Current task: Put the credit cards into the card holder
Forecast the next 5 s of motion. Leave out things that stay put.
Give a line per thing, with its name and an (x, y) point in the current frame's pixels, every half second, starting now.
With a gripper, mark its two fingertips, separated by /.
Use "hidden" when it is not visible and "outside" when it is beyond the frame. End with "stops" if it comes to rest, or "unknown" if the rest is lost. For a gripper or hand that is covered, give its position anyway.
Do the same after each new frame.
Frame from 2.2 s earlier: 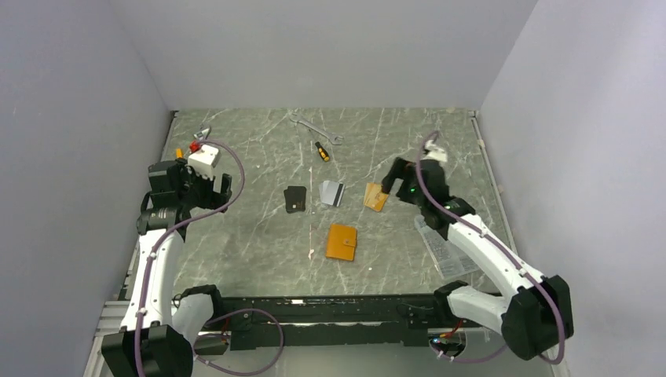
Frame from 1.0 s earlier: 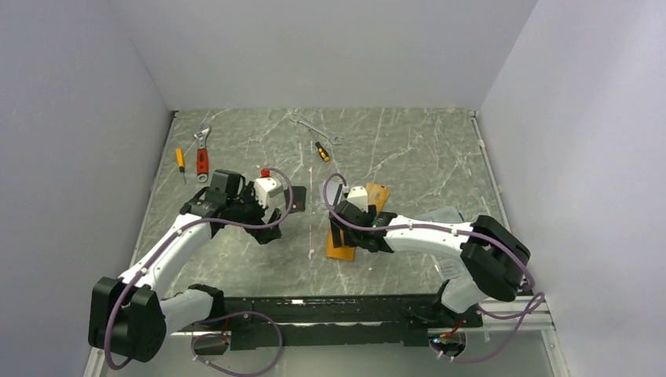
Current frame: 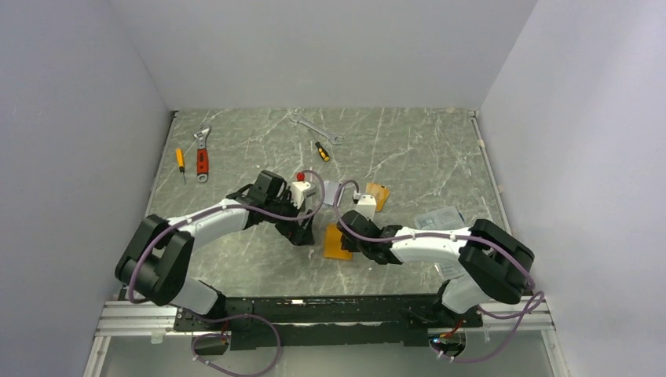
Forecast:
orange card holder: (339, 242) (340, 248) (338, 246) (332, 241) (327, 236) (324, 233) (320, 228) (318, 227) hidden (324, 218) (325, 214)
robot's left gripper: (300, 227)/(314, 242) (317, 233)/(331, 244) (324, 234)/(336, 243) (327, 234)/(328, 235) (325, 231)/(325, 231) (316, 222)/(316, 223) (316, 221)/(316, 221) (318, 220)/(318, 220) (319, 219)/(319, 219) (321, 216)/(321, 216) (322, 210)/(322, 210)
robot's right gripper: (343, 239)/(351, 239) (345, 245)/(353, 245) (342, 239)/(349, 239) (336, 235)/(342, 236) (334, 233)/(338, 232) (349, 240)/(349, 240) (343, 235)/(353, 233) (317, 233)/(331, 225) (330, 226)/(334, 224) (335, 223)/(336, 223) (342, 212)/(342, 212)

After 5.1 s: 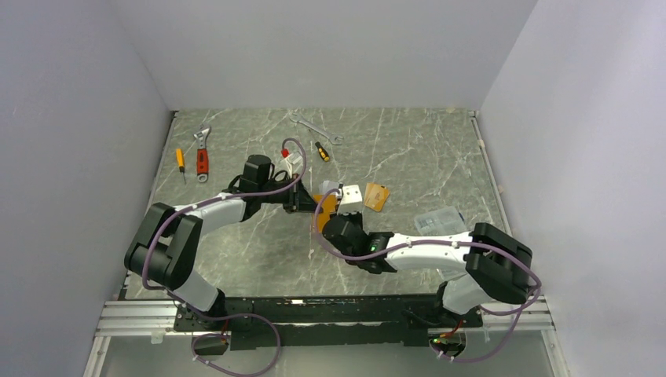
orange card holder: (326, 213) (325, 219) (323, 216) (322, 212) (322, 208) (322, 208) (325, 223) (327, 234) stops
robot's left gripper: (322, 210)/(322, 210) (321, 215)/(321, 215) (318, 213)/(319, 213) (318, 211)/(318, 211) (317, 208)/(317, 208) (318, 205)/(318, 205) (321, 219)/(321, 219) (324, 232)/(324, 232) (322, 233)/(323, 233) (314, 236)/(325, 236) (309, 204)/(325, 214)
robot's right gripper: (343, 213)/(343, 213) (348, 210)/(352, 209) (324, 228)/(347, 211) (328, 219)/(335, 214) (327, 213)/(327, 213) (331, 203)/(331, 203) (345, 198)/(349, 198) (334, 224)/(354, 222) (330, 234)/(346, 231) (346, 230)/(347, 230) (344, 230)/(345, 230)

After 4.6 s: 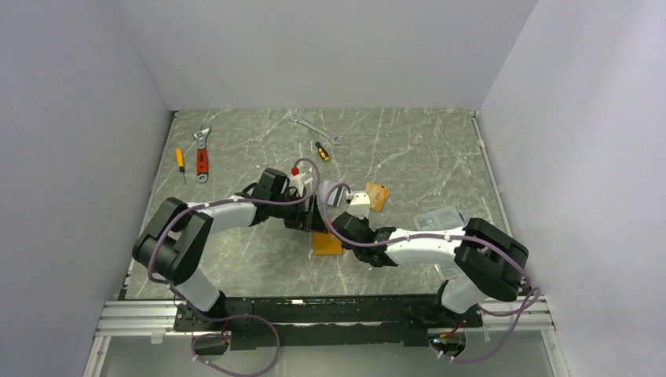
robot's left gripper: (312, 228)/(327, 230) (301, 200)/(318, 213) (272, 194)/(289, 195) (276, 198)/(289, 196) (271, 192)/(285, 196) (273, 190)/(287, 200) (273, 190)/(286, 201) (274, 189)/(286, 200) (277, 186)/(289, 198) (281, 184)/(292, 197) (287, 182)/(296, 195)
robot's right gripper: (347, 231)/(348, 231) (341, 232)/(349, 232) (324, 181)/(335, 181) (297, 192)/(310, 192) (295, 193)/(308, 194) (299, 193)/(308, 196) (301, 193)/(309, 197) stops

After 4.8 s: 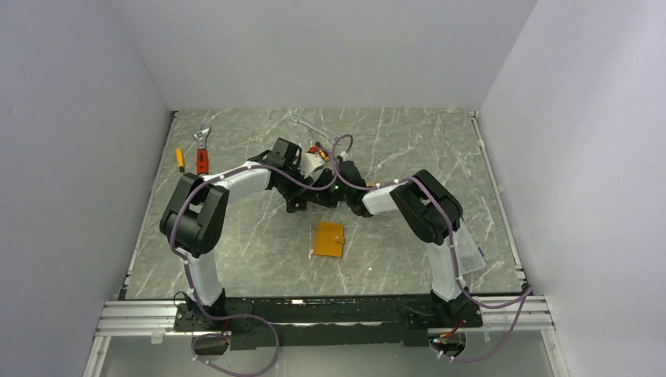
black credit card: (297, 198) (297, 198) (295, 198) (295, 198) (294, 198) (293, 194) (293, 189) (291, 185) (290, 181) (301, 193) (316, 218)
robot's left gripper: (287, 182)/(296, 195) (289, 183)/(296, 195) (287, 184)/(294, 193) (287, 190)/(294, 199) (287, 194)/(293, 201) (273, 186)/(285, 195) (278, 191)/(289, 196) (288, 189)/(291, 191) (287, 186)/(287, 187) (287, 189)/(288, 190) (292, 205)/(299, 210)
robot's right gripper: (302, 196)/(307, 198) (302, 199)/(305, 201) (298, 197)/(301, 200) (297, 196)/(299, 199) (295, 196)/(295, 196) (297, 195)/(297, 195) (300, 182)/(301, 183) (298, 181)/(298, 181) (296, 179)/(296, 179) (288, 188)/(288, 188) (314, 226)/(314, 226)

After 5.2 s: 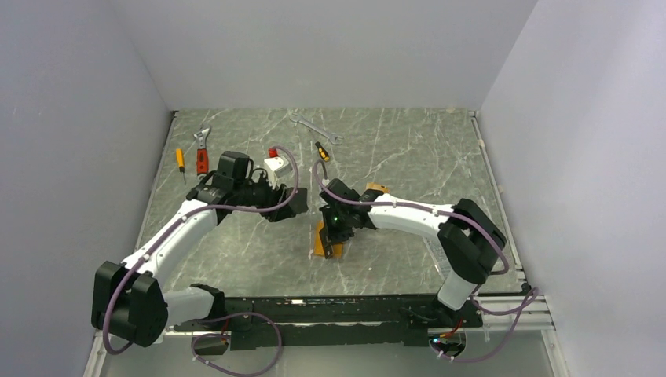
orange card holder: (330, 240) (331, 240) (331, 240) (331, 240) (326, 237) (324, 234) hidden hidden (311, 225) (320, 233) (325, 235)
black credit card: (327, 243) (337, 239) (348, 240) (355, 244) (353, 243) (351, 241) (351, 241) (351, 241) (351, 241) (360, 244) (366, 244)
robot's left gripper: (289, 204)/(296, 214) (286, 209)/(292, 218) (285, 210)/(292, 220) (302, 216)/(310, 235) (319, 227)/(328, 248) (327, 227)/(337, 249) (324, 213)/(334, 236) (310, 197)/(322, 218) (293, 203)/(303, 217) (301, 221)/(302, 222) (304, 225)/(304, 225)
robot's right gripper: (325, 244)/(326, 244) (338, 241)/(338, 241) (347, 235)/(348, 235) (356, 245)/(357, 245) (352, 243)/(353, 243) (350, 243)/(350, 243) (350, 243)/(350, 243) (350, 243)/(350, 243) (350, 243)/(350, 243) (359, 245)/(359, 245) (365, 245)/(365, 245)

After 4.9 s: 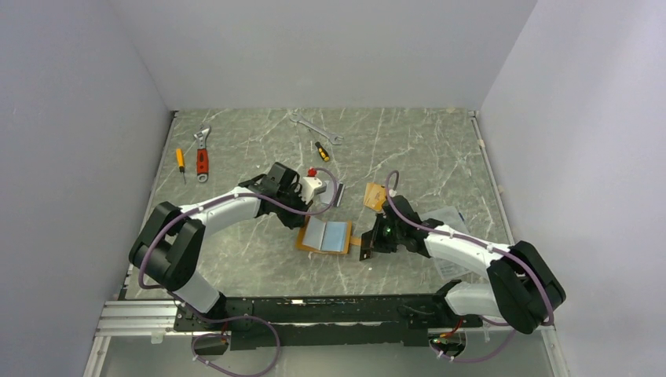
black credit card: (366, 246) (361, 227) (350, 234) (349, 241) (351, 248) (351, 251) (351, 252) (351, 251) (350, 250) (346, 249) (342, 248)
robot's right gripper: (365, 246)/(365, 246) (359, 228)/(359, 228) (344, 236)/(345, 236) (349, 244)/(349, 244) (349, 248)/(349, 248) (350, 253)/(350, 253) (349, 254)/(350, 254) (350, 247)/(351, 247) (349, 252)/(349, 252) (343, 251)/(343, 251) (338, 250)/(338, 250)

